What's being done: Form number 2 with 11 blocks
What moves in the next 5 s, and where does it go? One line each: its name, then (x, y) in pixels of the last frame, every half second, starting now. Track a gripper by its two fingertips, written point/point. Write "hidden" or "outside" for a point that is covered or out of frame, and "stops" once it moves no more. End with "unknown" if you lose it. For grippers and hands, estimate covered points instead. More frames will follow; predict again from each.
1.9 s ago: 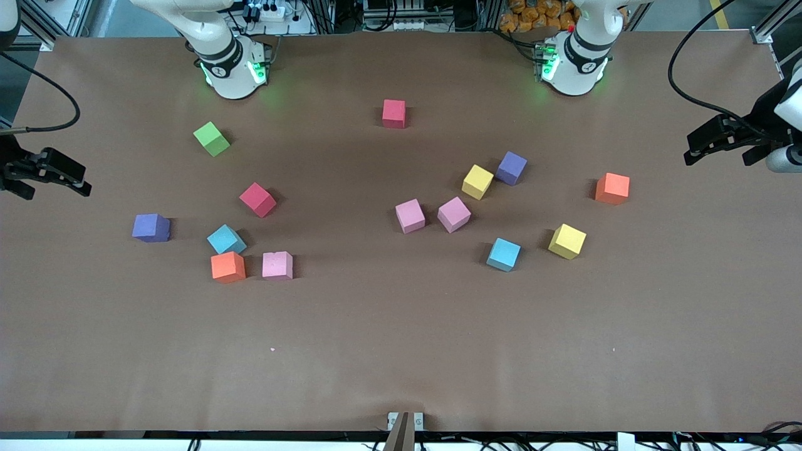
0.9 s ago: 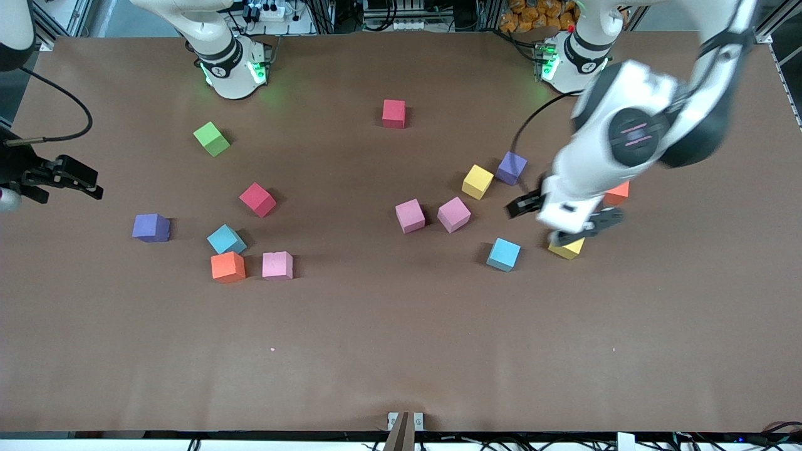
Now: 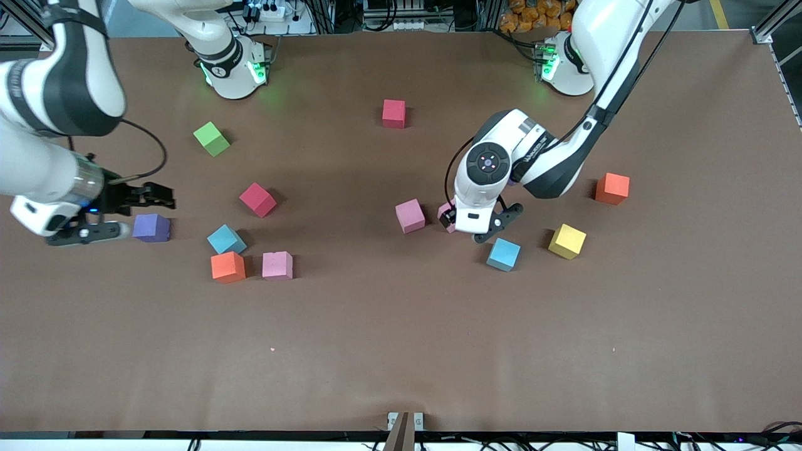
pink cube: (454, 214) (454, 214) (454, 214) (454, 214) (454, 214) (450, 220) (436, 180) (424, 142) (425, 130) (420, 123) (415, 116)
robot's left gripper: (452, 221)/(479, 200) (451, 220)/(478, 200) (447, 223)/(473, 204) (444, 226)/(470, 207) (448, 226)/(465, 212) (449, 231)/(462, 215) (438, 191)/(446, 172) (429, 150)/(433, 132) (430, 139)/(432, 122) (424, 126)/(426, 109) (420, 125)/(422, 108)
robot's right gripper: (130, 211)/(171, 205) (163, 203)/(199, 201) (192, 190)/(223, 205) (199, 186)/(223, 207) (208, 187)/(229, 208) (211, 187)/(233, 208) (220, 192)/(242, 212) (222, 192)/(244, 212) (238, 189)/(261, 209) stops

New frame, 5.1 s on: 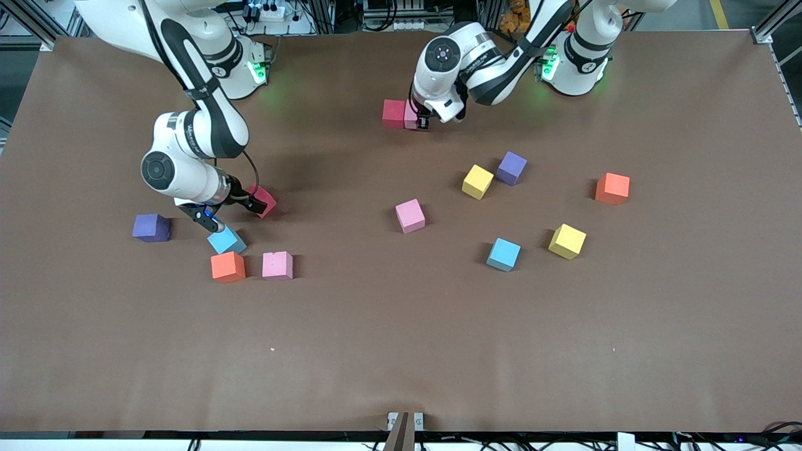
red cube: (259, 200) (258, 200) (257, 199) (262, 195) (273, 187) (288, 175) (295, 163) (312, 150) (325, 142) (330, 138) (347, 133)
robot's right gripper: (239, 189)/(263, 206) (241, 187)/(265, 204) (243, 190)/(264, 204) (247, 193)/(261, 202) (254, 182)/(268, 192) (281, 168)/(294, 180) (286, 157)/(297, 171) (311, 138)/(321, 153) (318, 135)/(327, 150) (326, 131)/(333, 147) (344, 126)/(348, 142)

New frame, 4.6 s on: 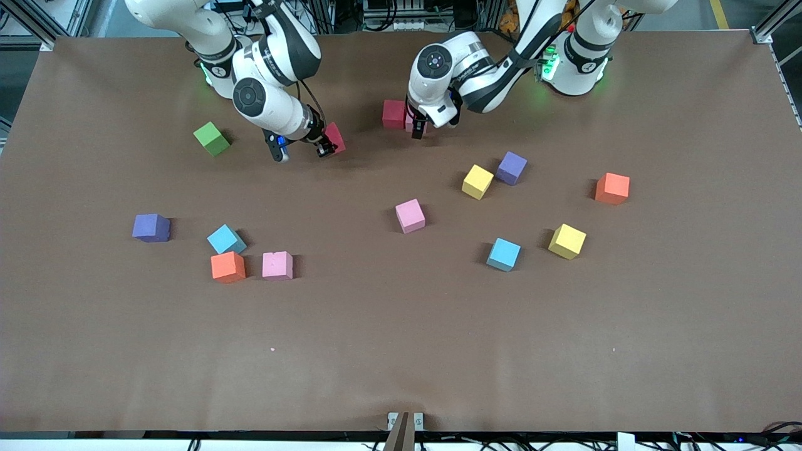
red cube: (331, 138) (350, 133) (356, 126) (361, 120) (365, 119) (368, 119) (371, 117) stops
robot's left gripper: (416, 133)/(419, 104) (418, 133)/(423, 104) (431, 152)/(439, 122) (458, 179)/(473, 149) (461, 175)/(477, 146) (469, 180)/(485, 152) (473, 187)/(491, 161) (469, 189)/(488, 163) (467, 190)/(485, 165) stops
robot's right gripper: (327, 131)/(334, 147) (347, 123)/(351, 140) (354, 115)/(356, 132) (359, 112)/(360, 129) (364, 111)/(364, 127) (367, 112)/(367, 128) (371, 107)/(371, 124) stops

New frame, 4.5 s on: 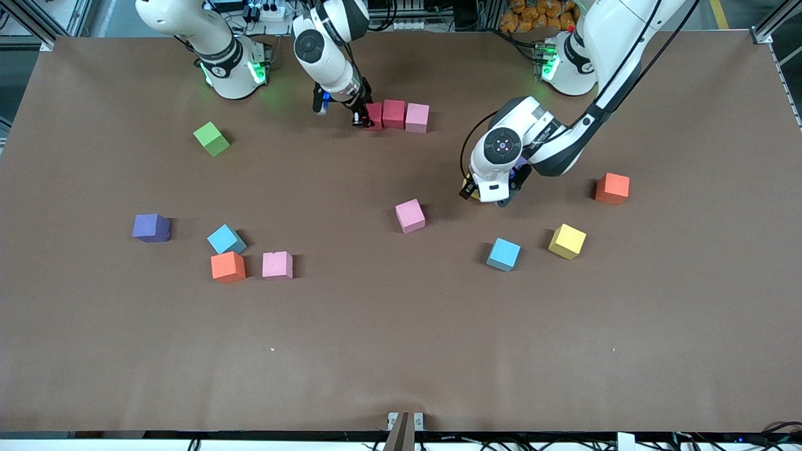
yellow cube: (477, 184) (476, 185) (474, 185) (472, 185) hidden (441, 155) (438, 153) (428, 144) (424, 140) (422, 137) (419, 135)
robot's left gripper: (468, 191)/(486, 166) (472, 191)/(486, 170) (474, 191)/(485, 176) (460, 192)/(472, 178) (440, 182)/(455, 171) (426, 160)/(443, 155) (426, 157)/(444, 155) (417, 148)/(435, 146) (412, 144)/(430, 142) stops
robot's right gripper: (372, 108)/(371, 124) (374, 106)/(373, 122) (377, 99)/(377, 115) (377, 95)/(377, 120) (378, 91)/(378, 118) (379, 88)/(381, 114) (380, 87)/(382, 114) (380, 92)/(381, 119) (369, 104)/(372, 131) (324, 128)/(331, 157) (276, 163)/(286, 190)

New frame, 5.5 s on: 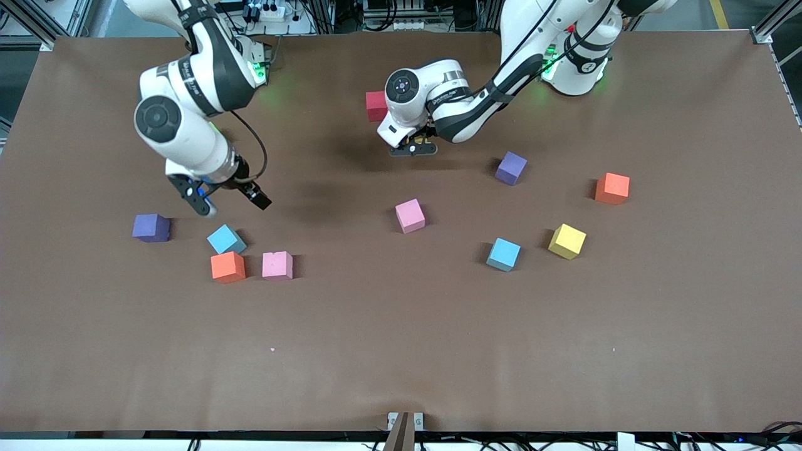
second pink cube: (277, 264) (277, 264) (277, 264) (277, 264) (277, 265) (277, 266) (280, 265) (296, 247) (337, 217) hidden hidden
robot's left gripper: (408, 139)/(425, 137) (408, 138)/(425, 137) (408, 137)/(432, 135) (403, 144)/(433, 140) (399, 143)/(432, 134) (443, 173)/(477, 160) (494, 198)/(527, 180) (532, 199)/(557, 173) (535, 189)/(555, 162) (517, 187)/(538, 160) (481, 198)/(508, 175)
robot's right gripper: (243, 178)/(266, 203) (204, 216)/(237, 232) (206, 255)/(242, 257) (233, 278)/(268, 273) (246, 275)/(279, 271) (257, 275)/(290, 270) (261, 274)/(290, 270) (281, 256)/(302, 252) (341, 210)/(361, 208) (382, 170)/(402, 170) (398, 170)/(417, 170)

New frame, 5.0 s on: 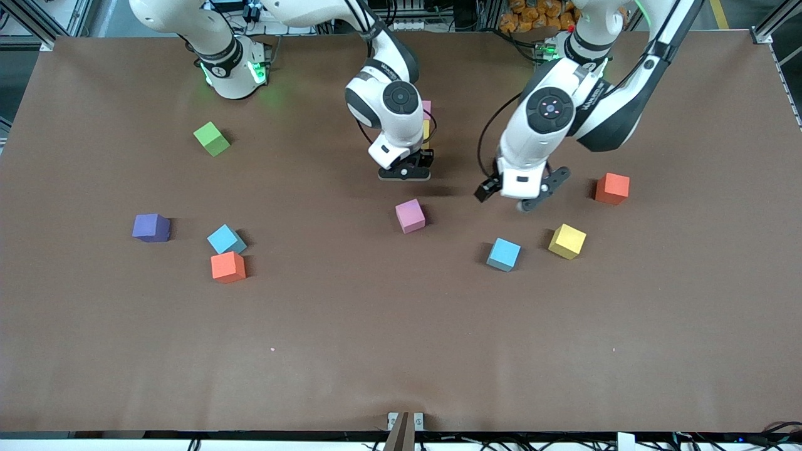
robot's left gripper: (484, 197)/(511, 174) (451, 214)/(482, 195) (430, 224)/(461, 206) (421, 222)/(453, 207) (419, 223)/(451, 208) (414, 224)/(445, 211) (408, 224)/(439, 212) (407, 225)/(438, 212) (408, 228)/(439, 215) (402, 228)/(433, 215) (391, 223)/(422, 211)
robot's right gripper: (398, 169)/(417, 170) (405, 165)/(423, 166) (407, 163)/(426, 163) (409, 160)/(427, 160) (406, 159)/(429, 160) (403, 158)/(433, 159) (403, 154)/(434, 154) (398, 144)/(429, 144) (392, 129)/(424, 127) (371, 136)/(403, 136) (330, 176)/(364, 178)

